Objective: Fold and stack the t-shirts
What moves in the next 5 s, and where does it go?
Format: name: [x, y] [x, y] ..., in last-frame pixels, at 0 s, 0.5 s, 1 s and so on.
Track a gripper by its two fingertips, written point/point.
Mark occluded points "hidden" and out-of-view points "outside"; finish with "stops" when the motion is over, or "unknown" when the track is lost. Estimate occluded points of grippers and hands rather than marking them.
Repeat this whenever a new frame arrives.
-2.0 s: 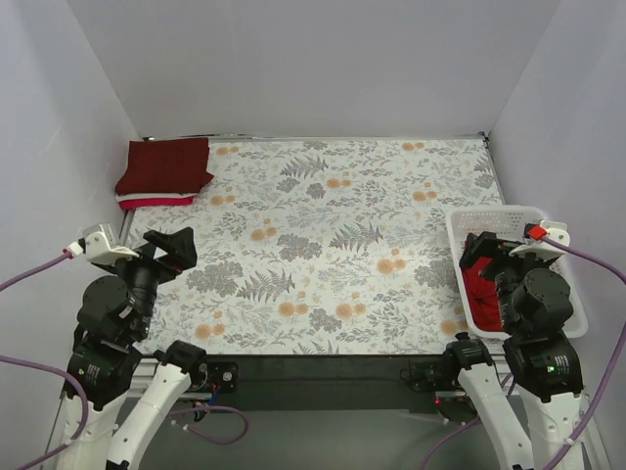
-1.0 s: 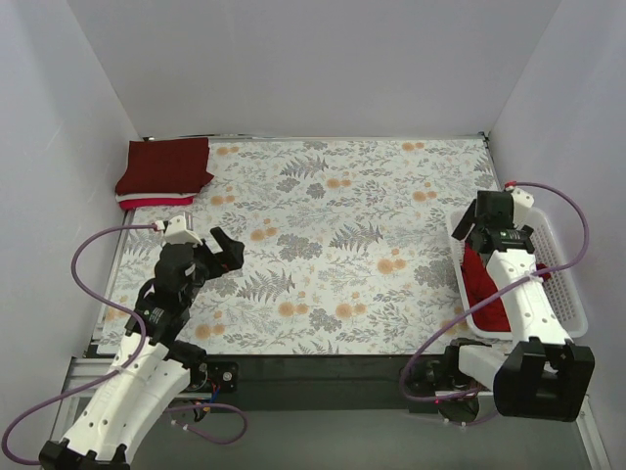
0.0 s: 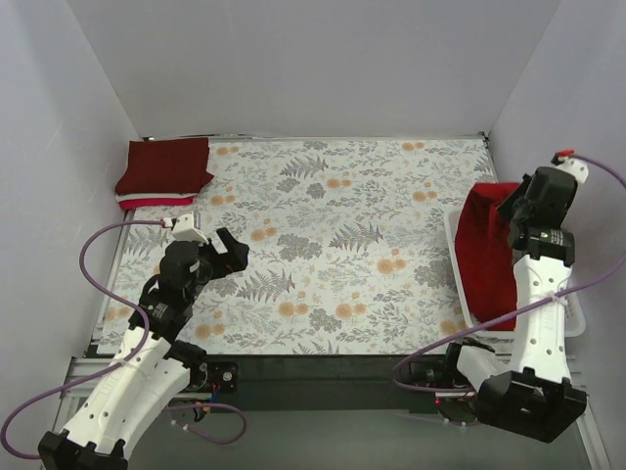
red t-shirt: [492, 253] [385, 226] [339, 231] [333, 237] [333, 237] [330, 239] [321, 245] [314, 217] [293, 158] [291, 250] [291, 250]
robot's left gripper: [219, 252]/[248, 245] [216, 251]/[245, 244] [216, 252]/[245, 244] [237, 257]/[264, 248] [265, 235]/[291, 225] [261, 260]/[261, 260] [229, 274]/[229, 274] [217, 237]/[217, 237] [164, 124]/[164, 124] [203, 270]/[218, 253] [209, 250]/[227, 234]
robot's right gripper: [509, 202]/[510, 202] [378, 153]/[390, 150] [333, 258]/[359, 246] [343, 250]/[366, 240] [348, 270]/[370, 259] [341, 276]/[361, 265] [338, 271]/[355, 262] [343, 232]/[343, 232] [383, 135]/[383, 135] [377, 265]/[395, 257] [364, 258]/[380, 252]

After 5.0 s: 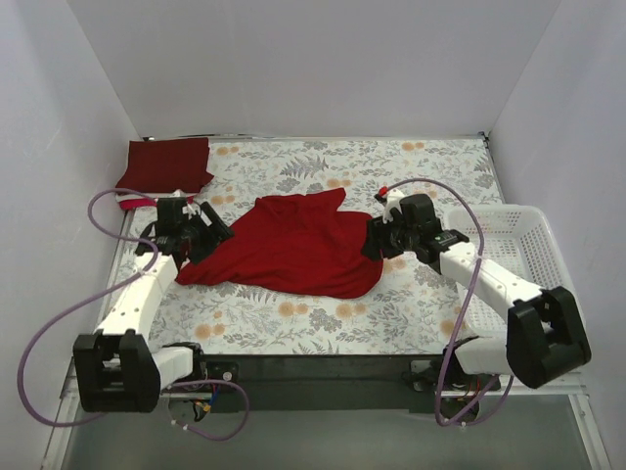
red t-shirt: [291, 250] [291, 250] [293, 247] [317, 234] [322, 243] [321, 243] [320, 243] [317, 242] [314, 237] stops
robot's left gripper: [217, 249]/[235, 233] [271, 215]/[282, 211] [271, 207]/[274, 206] [237, 202]/[239, 201] [241, 207]/[256, 197] [273, 246]/[281, 244] [290, 266]/[296, 266] [260, 270]/[260, 270] [216, 268]/[216, 268] [208, 255]/[227, 244] [215, 265]/[235, 254]
robot's right gripper: [360, 251]/[376, 245] [335, 230]/[347, 225] [332, 221]/[332, 221] [385, 233]/[386, 232] [378, 287]/[394, 282] [360, 281]/[372, 277] [355, 281]/[366, 277] [371, 278]/[375, 278] [405, 249]/[407, 249] [365, 245]/[378, 242] [352, 242]/[371, 239]

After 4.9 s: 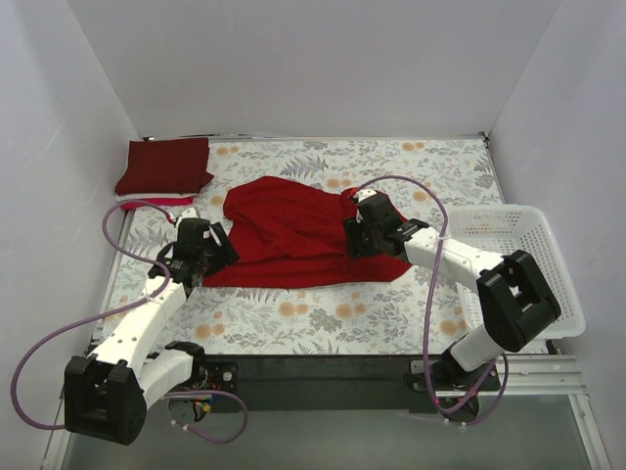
red t-shirt: [309, 239] [309, 239] [309, 239] [309, 239] [319, 244] [323, 248] [324, 249] [325, 251] [326, 253] [326, 254] [322, 237]
robot's left gripper: [215, 264]/[235, 253] [215, 262]/[235, 251] [214, 262]/[235, 251] [214, 262]/[235, 251] [212, 262]/[233, 251] [213, 263]/[233, 252] [213, 264]/[234, 253] [213, 264]/[234, 253] [215, 264]/[236, 253] [232, 245]/[244, 238] [233, 229]/[240, 224]
robot's right gripper: [349, 251]/[366, 246] [355, 237]/[373, 234] [369, 233]/[372, 232] [396, 243]/[396, 243] [405, 301]/[405, 301] [391, 322]/[405, 323] [371, 290]/[394, 286] [351, 305]/[364, 298] [353, 326]/[365, 320] [366, 258]/[383, 254] [357, 236]/[374, 234]

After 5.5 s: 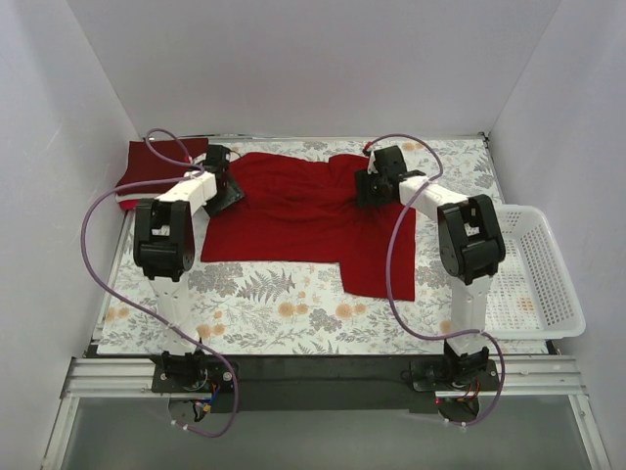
red t-shirt: [317, 216] [317, 216] [317, 216] [317, 216] [316, 217] [311, 220] [308, 222] [307, 222] [307, 222] [307, 222] [303, 202]
robot's left gripper: [220, 213]/[236, 203] [200, 257]/[221, 241] [198, 267]/[215, 253] [200, 262]/[213, 251] [200, 260]/[209, 252] [205, 256]/[205, 256] [191, 264]/[191, 264] [195, 263]/[195, 263] [195, 259]/[195, 259] [195, 258]/[195, 258] [196, 254]/[196, 254]
robot's right gripper: [356, 203]/[374, 200] [379, 240]/[402, 236] [382, 253]/[405, 249] [383, 257]/[405, 251] [383, 257]/[406, 251] [385, 260]/[408, 255] [387, 284]/[408, 281] [394, 302]/[412, 300] [394, 290]/[410, 289] [395, 286]/[407, 287] [402, 282]/[402, 282]

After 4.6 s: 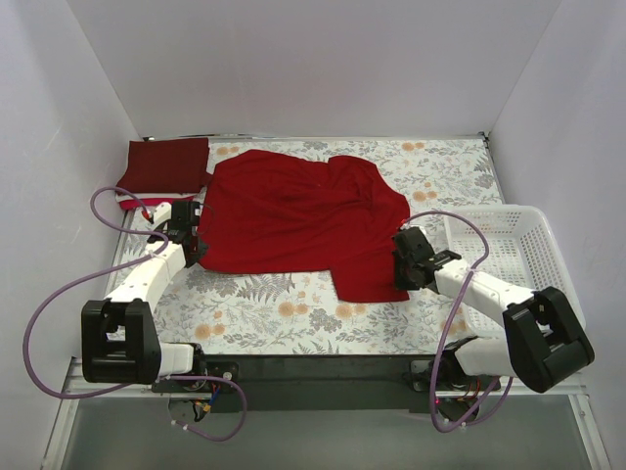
red t-shirt: [307, 222] [301, 197] [330, 197] [308, 248] [296, 284] [315, 258] stops
robot's left gripper: [195, 257]/[195, 257] [196, 199]/[196, 199] [136, 124]/[136, 124] [54, 129]/[54, 129] [189, 163]/[189, 163] [216, 198]/[216, 198] [214, 173]/[214, 173] [216, 184]/[216, 184] [214, 189]/[214, 189] [212, 191]/[212, 191] [208, 199]/[217, 194]
robot's right gripper: [398, 285]/[401, 285] [411, 200]/[411, 200] [504, 148]/[504, 148] [586, 154]/[586, 154] [430, 150]/[430, 150] [415, 185]/[415, 185] [413, 187]/[413, 187] [410, 204]/[410, 204] [406, 234]/[406, 234] [406, 235]/[406, 235] [406, 241]/[419, 241]

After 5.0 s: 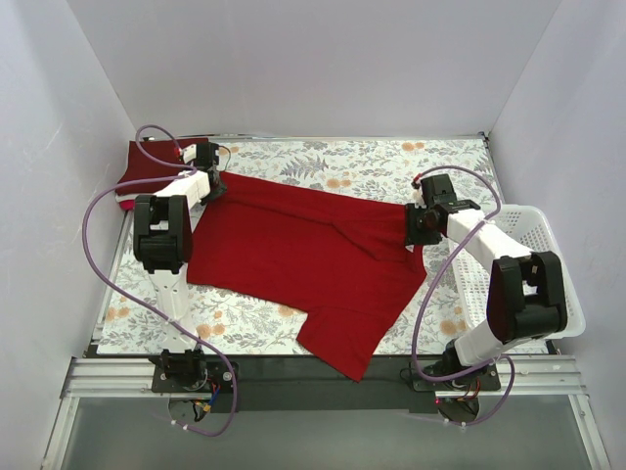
robot's left gripper: [209, 198]/[216, 194] [222, 181]/[234, 174] [230, 189]/[237, 185] [227, 191]/[235, 186] [224, 198]/[238, 189] [223, 184]/[246, 170] [210, 250]/[234, 237] stops
robot's right gripper: [405, 242]/[418, 242] [411, 205]/[420, 207] [406, 206]/[413, 208] [412, 202]/[419, 204] [415, 190]/[425, 192] [387, 195]/[400, 193] [370, 242]/[377, 238] [371, 231]/[379, 227] [371, 224]/[377, 220] [373, 219]/[373, 219] [367, 222]/[376, 217]

